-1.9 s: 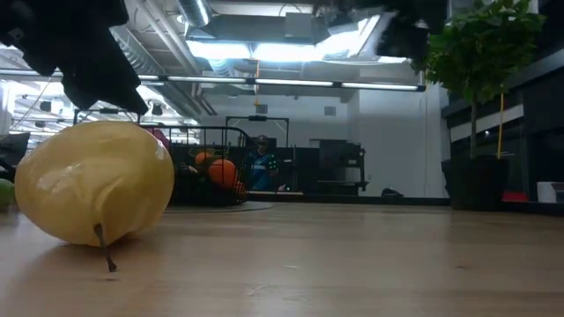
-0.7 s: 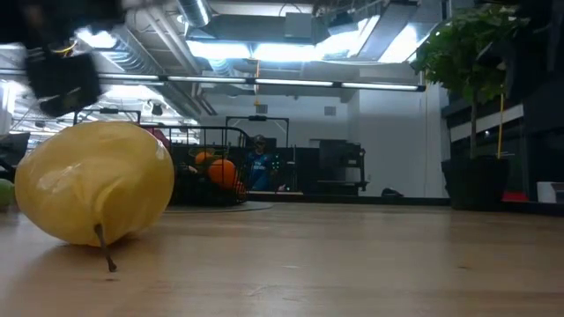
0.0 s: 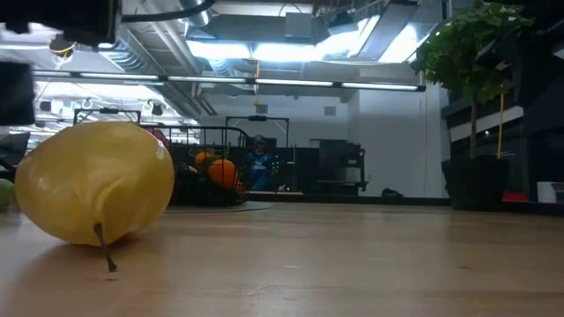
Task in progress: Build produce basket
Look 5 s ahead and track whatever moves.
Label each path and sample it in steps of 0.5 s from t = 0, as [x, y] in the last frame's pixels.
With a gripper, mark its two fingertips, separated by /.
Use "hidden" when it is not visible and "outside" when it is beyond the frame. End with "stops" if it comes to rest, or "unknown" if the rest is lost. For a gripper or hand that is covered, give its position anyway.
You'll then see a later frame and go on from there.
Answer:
yellow pear: [95, 184] [275, 188] [324, 189] [372, 190] [421, 191] [406, 191] [390, 190] [378, 190] [379, 190] [378, 190] [360, 190]
robot's left gripper: outside [227, 180]/[253, 158] [259, 171]/[284, 148] [226, 211]/[257, 200] [328, 163]/[364, 144] [325, 178]/[360, 161] [329, 182]/[365, 168] [335, 178]/[371, 161] [329, 186]/[365, 169] [304, 194]/[338, 179] [305, 194]/[339, 178]
robot's right gripper: outside/[529, 115] outside/[518, 112] outside/[518, 112] [549, 93]/[506, 109] [547, 94]/[505, 110] [515, 189]/[503, 192] [434, 193]/[433, 192] [363, 157]/[365, 155] [477, 207]/[466, 196] [449, 205]/[437, 199] [386, 215]/[384, 206]

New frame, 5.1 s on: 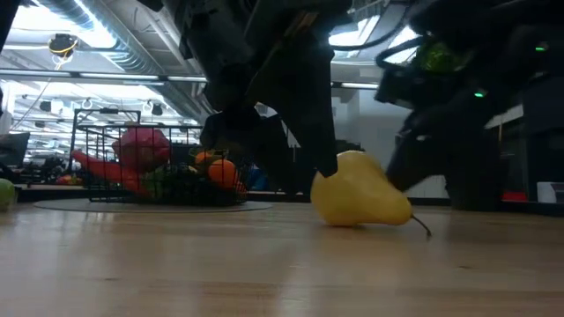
yellow pear: [358, 190] [340, 190] [339, 190] [337, 189] [323, 178] [293, 120] [247, 22] [211, 56] [212, 107] [215, 159] [215, 162]
robot's left gripper: [305, 194]/[339, 178] [295, 198]/[327, 187] [284, 200]/[309, 196] [278, 166]/[301, 156] [255, 162]/[272, 157] [198, 122]/[209, 121] [163, 50]/[172, 49] [143, 37]/[157, 40] [143, 36]/[160, 39] [144, 43]/[161, 44] [146, 47]/[165, 45]
robot's right gripper: [376, 211]/[375, 203] [373, 193]/[372, 187] [395, 199]/[386, 195] [367, 236]/[364, 227] [361, 224]/[361, 223] [342, 139]/[342, 138] [269, 38]/[269, 38] [227, 67]/[227, 67] [227, 70]/[233, 73] [326, 88]/[329, 93] [406, 62]/[401, 70]

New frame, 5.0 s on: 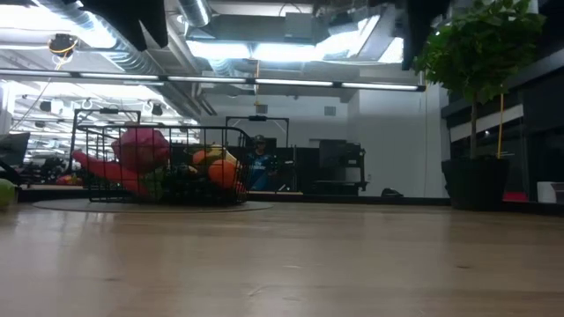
corn in green husk: [3, 194] [3, 194] [3, 194] [4, 191] [39, 185] [167, 182] [145, 195] [328, 203] [392, 197] stops
robot's left gripper: [147, 47]/[166, 45] [149, 48]/[169, 45] outside outside outside [185, 158]/[205, 121] [1, 202]/[11, 174] [234, 208]/[269, 182] [279, 119]/[304, 91] [159, 76]/[152, 68] outside
robot's right gripper: [412, 64]/[406, 72] [519, 101]/[502, 113] outside/[543, 106] outside/[557, 95] outside/[557, 94] outside/[557, 94] outside/[557, 94] outside/[556, 94] [525, 81]/[502, 96] [423, 105]/[418, 114] [408, 131]/[403, 136]

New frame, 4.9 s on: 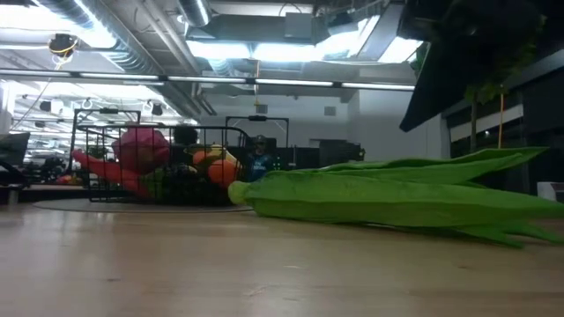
corn in green husk: [392, 197] [392, 197] [392, 197] [392, 197] [392, 197] [392, 197] [392, 197] [388, 203] [384, 208] [372, 206] [344, 176]
robot's left gripper: outside [142, 41]/[154, 34] [172, 80]/[187, 60] [227, 28]/[219, 4] [172, 22]/outside [140, 30]/[109, 3] [140, 65]/[114, 45] stops
robot's right gripper: [407, 131]/[403, 136] [408, 130]/[402, 135] [410, 128]/[403, 134] [418, 132]/[409, 138] [422, 132]/[412, 139] [421, 132]/[412, 138] [382, 145]/[377, 148] [333, 189]/[334, 185] [334, 210]/[336, 212] [322, 225]/[326, 224] [311, 175]/[311, 175]

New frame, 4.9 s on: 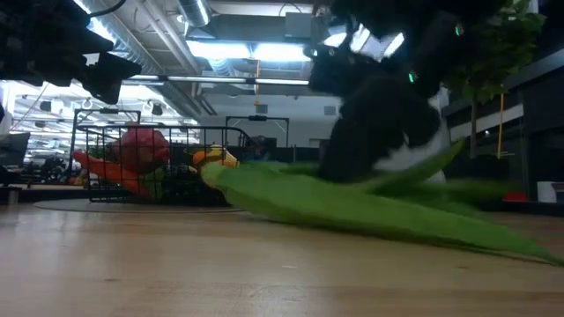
corn in green husk: [360, 201] [284, 76] [249, 71] [227, 72] [223, 92] [220, 120] [220, 126] stops
robot's left gripper: [140, 67]/[114, 46] [140, 67]/[114, 46] [140, 65]/[114, 48] [140, 66]/[114, 48] [140, 66]/[114, 49] [140, 68]/[114, 51] [140, 68]/[114, 50] [124, 65]/[86, 39] [127, 76]/[92, 53] stops
robot's right gripper: [315, 205]/[315, 204] [271, 69]/[271, 69] [236, 21]/[236, 21] [217, 72]/[217, 72] [215, 84]/[215, 89] [213, 84]/[215, 98] [221, 22]/[218, 41] outside/[232, 14] [221, 71]/[220, 78] [199, 101]/[205, 104] [207, 119]/[216, 120]

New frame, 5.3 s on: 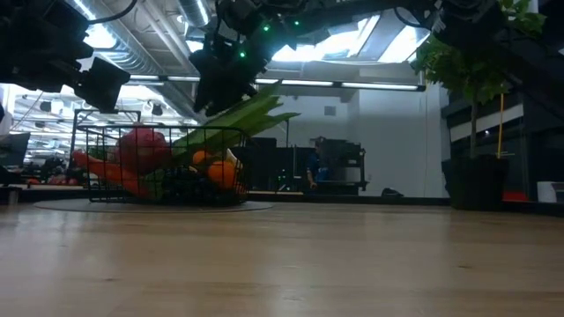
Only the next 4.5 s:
corn in green husk: [223, 129] [223, 130] [219, 132] [211, 129] stops
robot's right gripper: [195, 108]/[206, 111] [234, 80]/[246, 75] [229, 104]/[242, 103] [213, 81]/[227, 81] [213, 110]/[228, 112] [205, 114]/[219, 116] [204, 70]/[218, 71] [236, 97]/[245, 96] [327, 154]/[329, 149] [414, 172]/[417, 175]

